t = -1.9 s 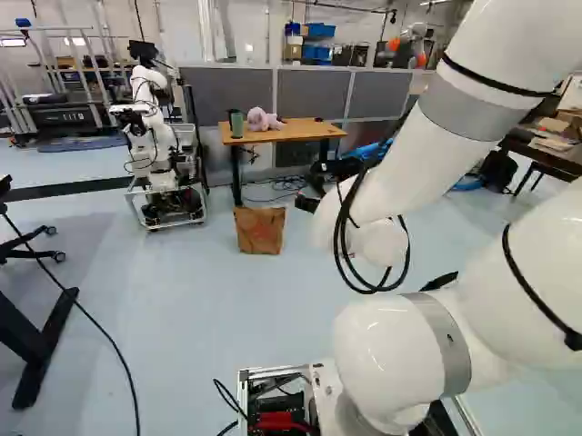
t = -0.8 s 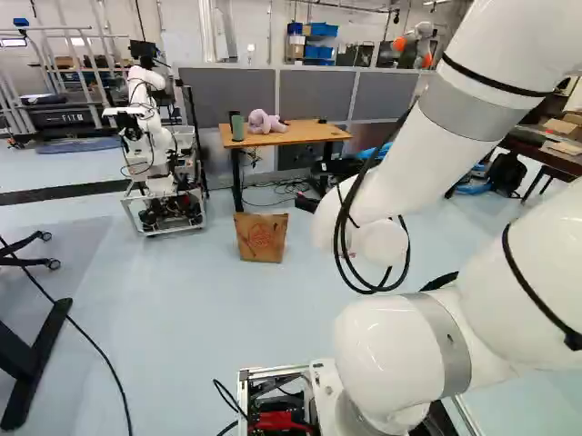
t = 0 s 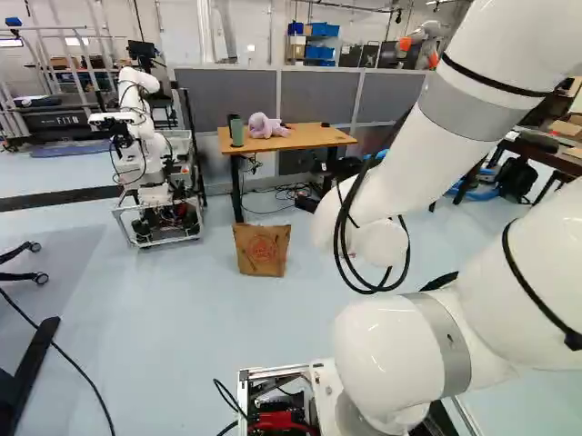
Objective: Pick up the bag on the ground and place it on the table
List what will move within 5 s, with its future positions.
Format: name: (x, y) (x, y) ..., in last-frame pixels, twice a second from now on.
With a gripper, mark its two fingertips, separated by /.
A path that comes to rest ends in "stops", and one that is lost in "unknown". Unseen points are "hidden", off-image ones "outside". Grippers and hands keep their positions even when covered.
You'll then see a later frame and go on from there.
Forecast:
brown paper bag: (262, 250) (275, 258) (293, 266) (306, 276) (315, 286) (319, 295) (321, 300) stops
robot's right gripper: (301, 196)/(340, 194) (301, 196)/(340, 194) (301, 196)/(340, 194) (301, 196)/(340, 194) (301, 196)/(340, 194) (301, 196)/(340, 194) (301, 196)/(340, 194) (300, 193)/(339, 192) (298, 193)/(336, 192) (296, 193)/(332, 192) (293, 198)/(327, 197)

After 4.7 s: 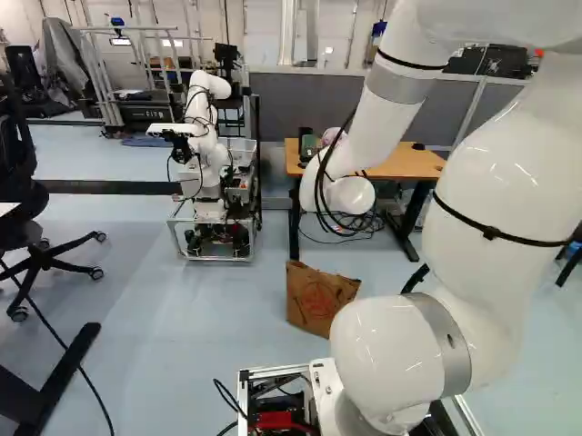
robot's right gripper: (295, 193)/(330, 192) (292, 200)/(325, 199) (290, 205)/(321, 204) (287, 216)/(317, 213) (287, 225)/(316, 223) (287, 234)/(315, 231) (287, 241)/(315, 238) (295, 250)/(323, 248) (304, 255)/(332, 253) (304, 263)/(328, 253) (307, 276)/(325, 259)

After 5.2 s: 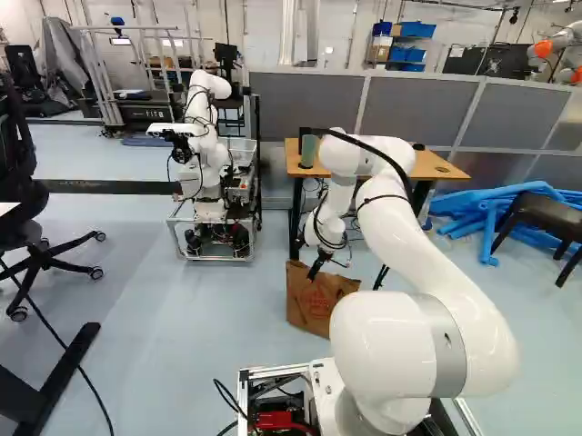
brown paper bag: (321, 300) (321, 300) (321, 300) (321, 300) (322, 299) (323, 295) (324, 291) (325, 288) (326, 284) (328, 282) (330, 280)
robot's right gripper: (310, 281)/(326, 262) (317, 292)/(325, 269) (317, 294)/(323, 271) (317, 296)/(323, 273) (318, 291)/(320, 282) (319, 287)/(320, 286) (320, 283)/(321, 282) (322, 279)/(322, 278) (323, 276)/(323, 275) (325, 274)/(326, 273) (328, 272)/(328, 271)

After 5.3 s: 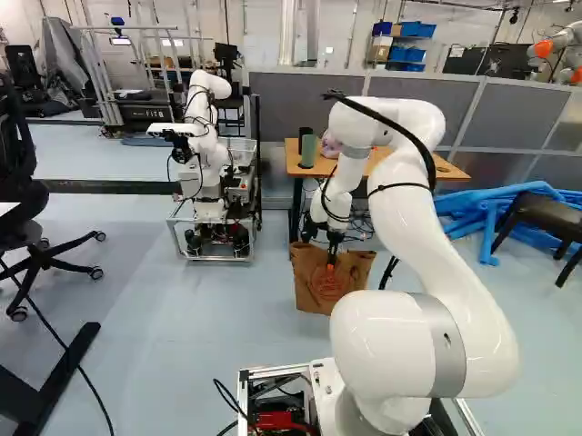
brown paper bag: (331, 279) (333, 274) (334, 271) (335, 268) (338, 266) (343, 262) (348, 255) (353, 248) (358, 240) (363, 229) (368, 218)
robot's right gripper: (329, 270)/(329, 269) (331, 265)/(331, 264) (332, 261)/(332, 260) (332, 259)/(333, 259) (335, 256)/(335, 255) (340, 251)/(341, 251) (345, 245)/(345, 244) (347, 237)/(347, 236) (352, 227)/(352, 227) (357, 216)/(357, 215) (362, 204)/(362, 203)

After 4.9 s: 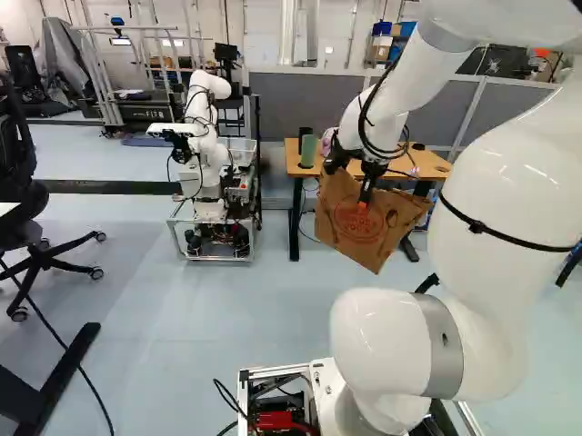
brown paper bag: (367, 220) (369, 210) (375, 204) (382, 198) (392, 191) (400, 185) (406, 177) (405, 168) (403, 159) stops
robot's right gripper: (361, 206)/(361, 205) (364, 196)/(365, 195) (368, 190)/(369, 189) (377, 183)/(377, 183) (389, 176)/(389, 175) (398, 168)/(399, 168) (405, 159)/(406, 159) (404, 149)/(405, 149) (404, 139)/(405, 139) stops

